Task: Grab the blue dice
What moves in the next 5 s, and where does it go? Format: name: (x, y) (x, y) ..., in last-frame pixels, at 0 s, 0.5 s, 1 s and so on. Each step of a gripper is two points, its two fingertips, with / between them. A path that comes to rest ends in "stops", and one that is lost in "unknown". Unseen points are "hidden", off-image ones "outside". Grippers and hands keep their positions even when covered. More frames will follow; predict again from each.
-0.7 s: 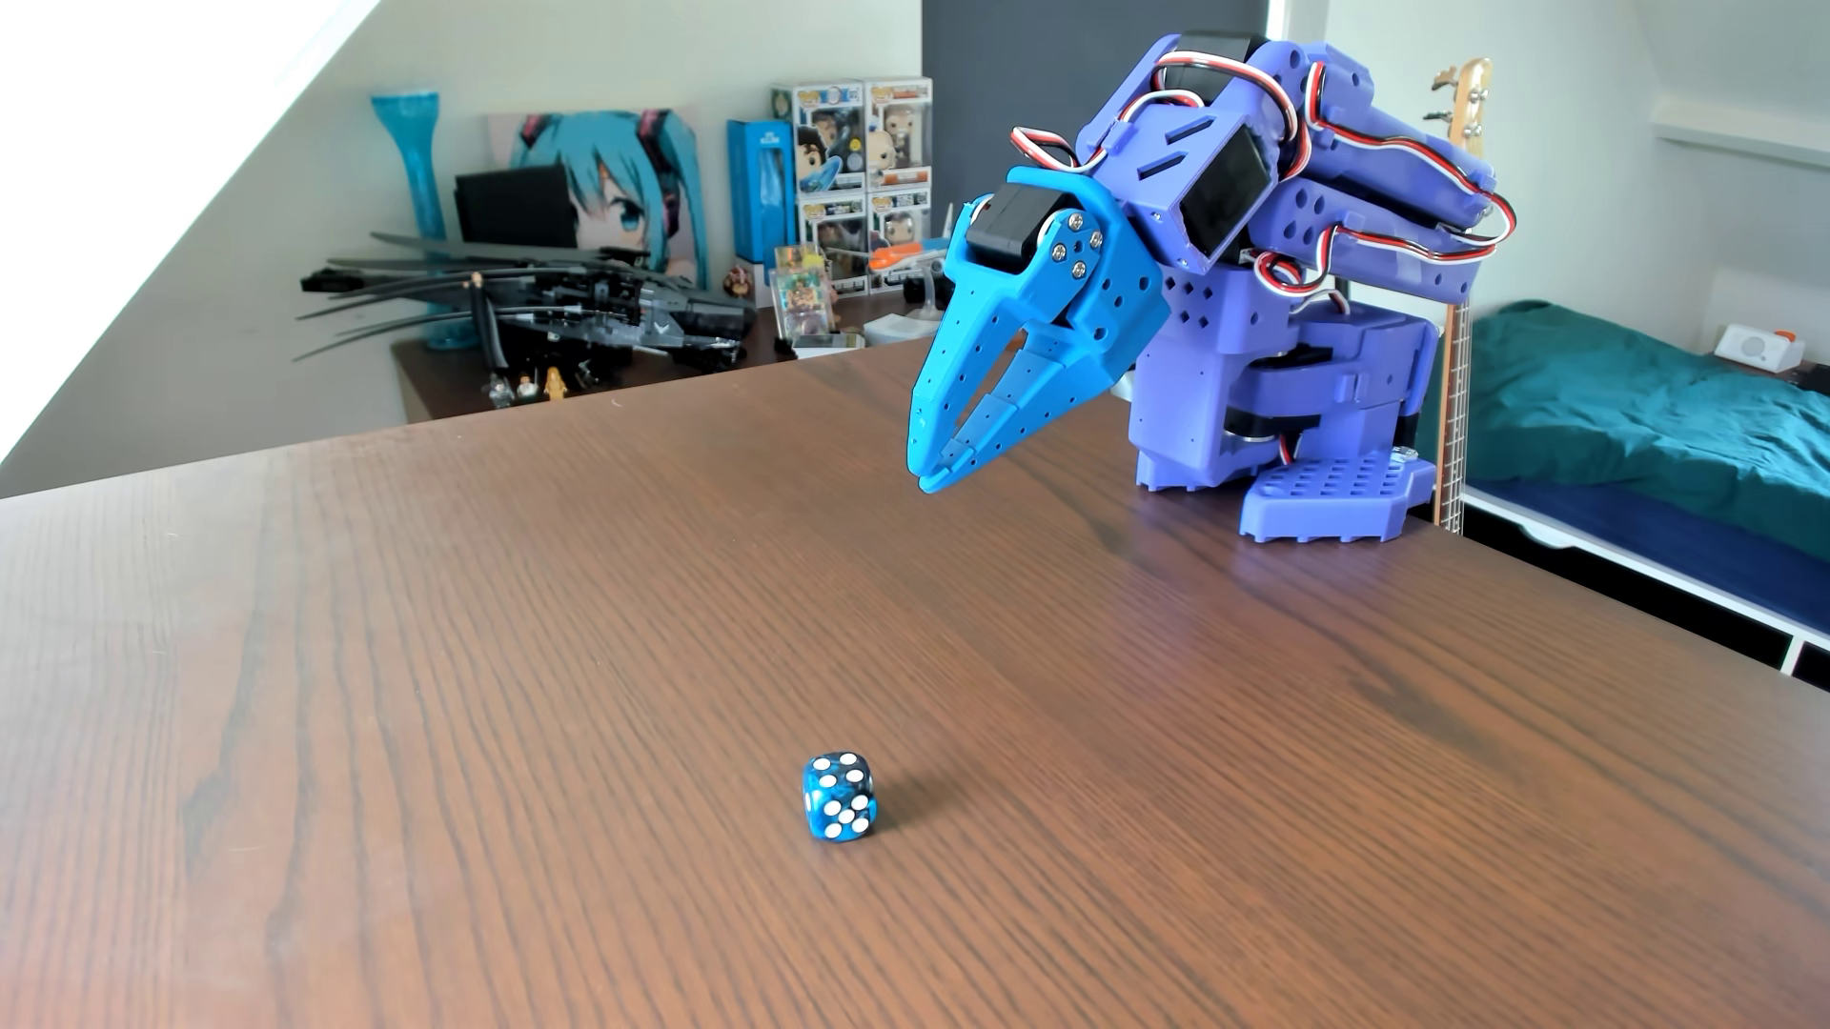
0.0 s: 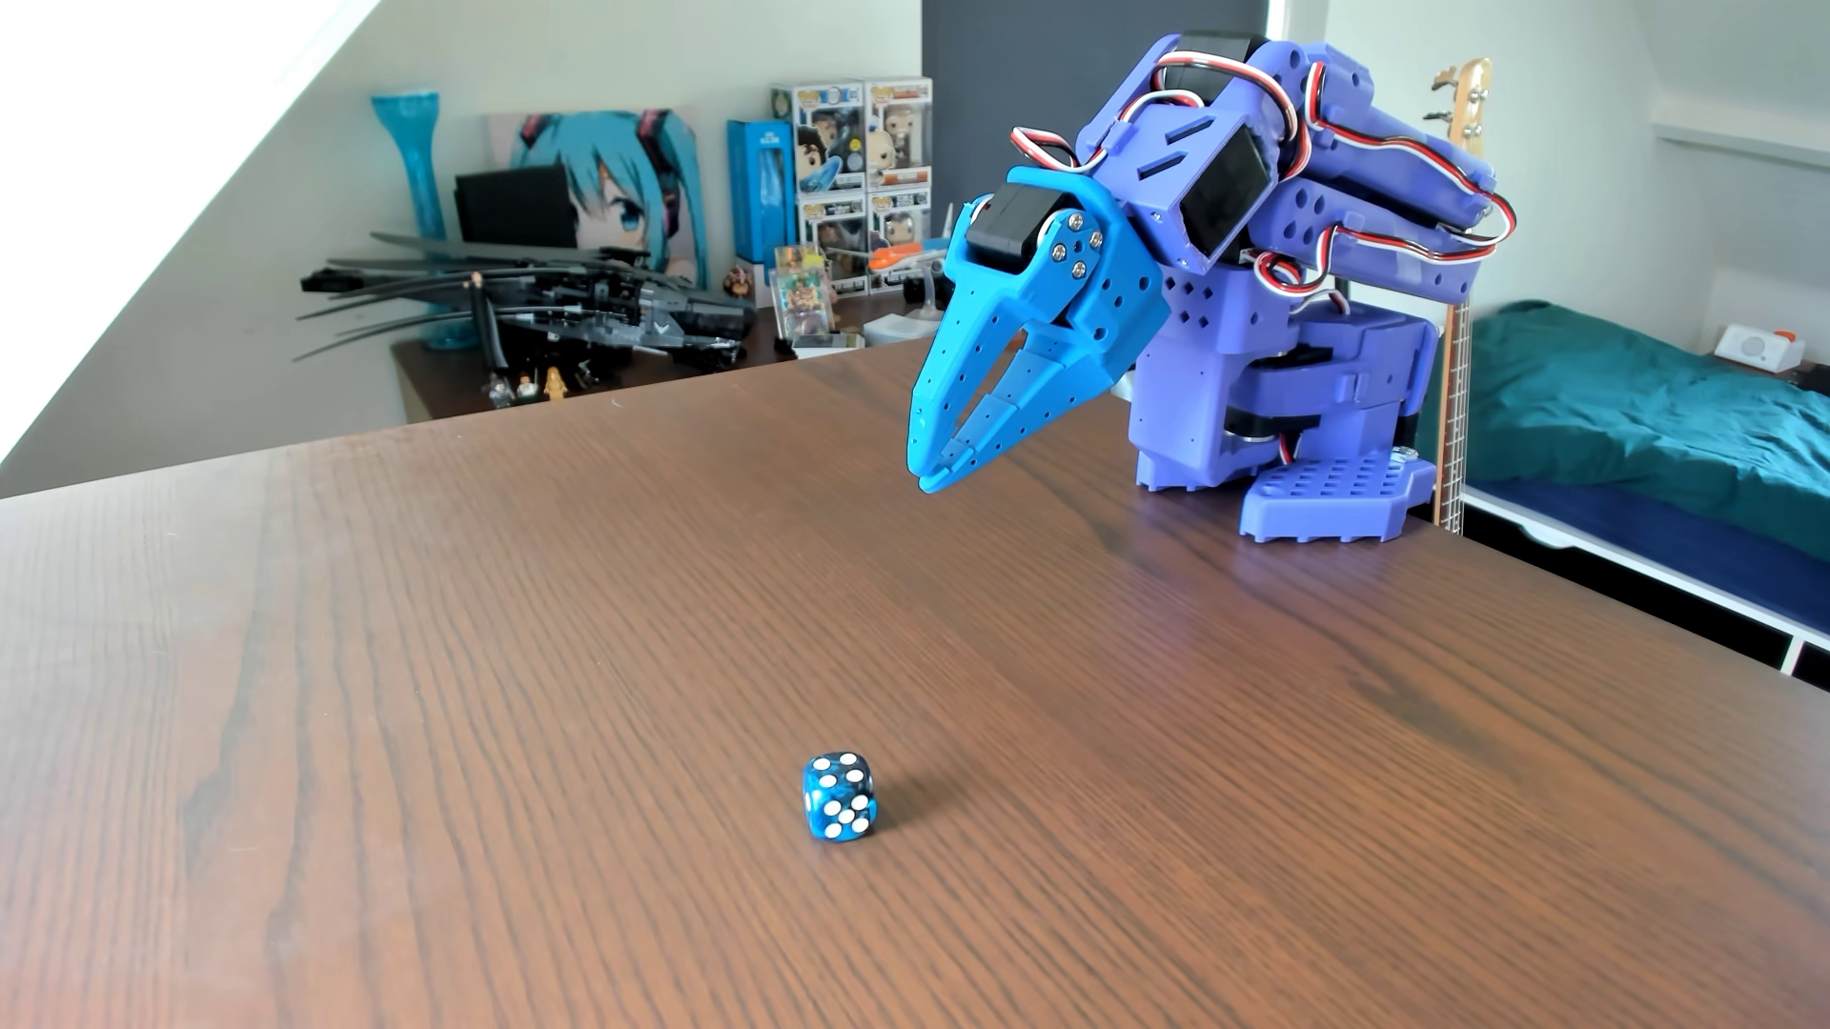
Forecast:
blue dice with white pips: (838, 797) (838, 797) (838, 797) (838, 797) (838, 797) (838, 797) (838, 797) hidden (835, 800) (782, 573) (717, 288)
blue robot gripper: (915, 472)/(929, 492) (964, 405)/(977, 419) (1013, 338)/(1025, 346) (990, 422)/(1001, 409) (919, 607)/(929, 563) (849, 792)/(858, 716) (842, 881)/(844, 782) (845, 916)/(851, 811) (834, 868)/(848, 815) (762, 613)/(806, 597) (675, 312)/(756, 326)

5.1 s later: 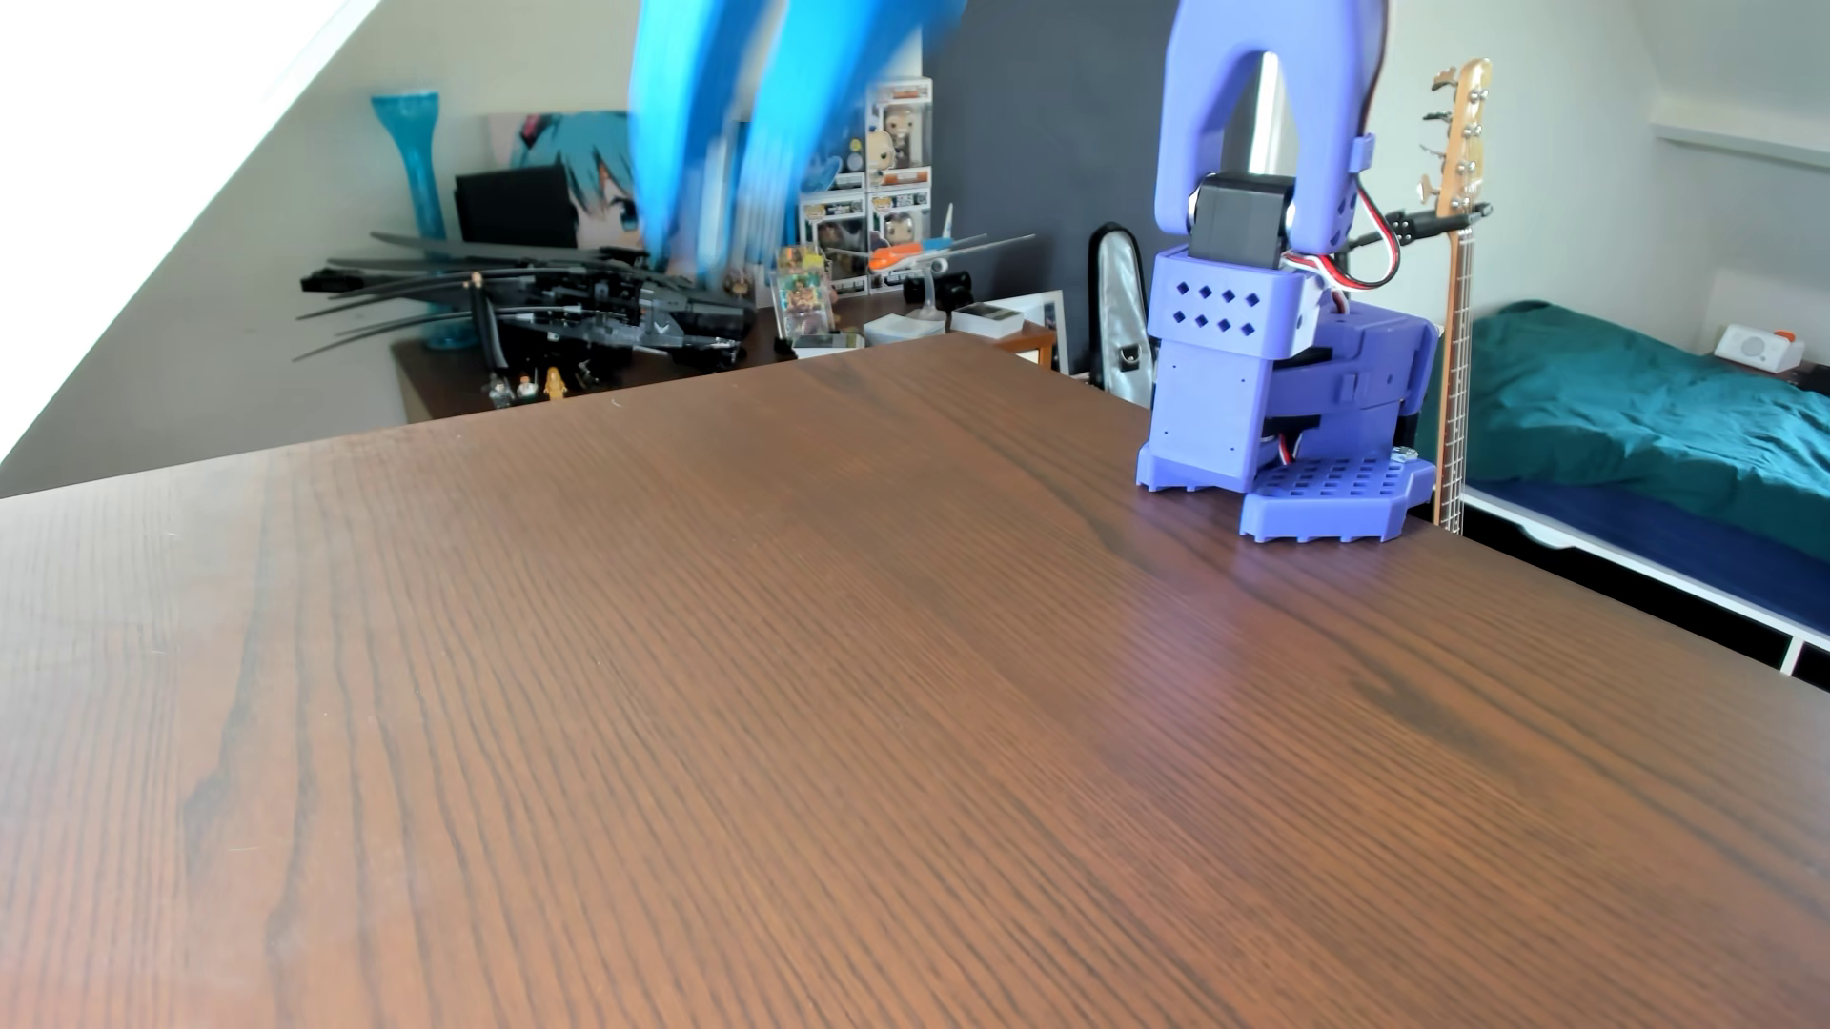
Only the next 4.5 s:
blue dice with white pips: (703, 232) hidden hidden (694, 194) (735, 249) hidden hidden hidden hidden hidden
blue robot gripper: (658, 251)/(746, 272) outside outside (653, 162)/(694, 236) (696, 218)/(737, 289) (719, 235)/(750, 290) (742, 259)/(765, 301) (766, 313)/(785, 349) (790, 366)/(805, 396) (809, 409)/(821, 434)

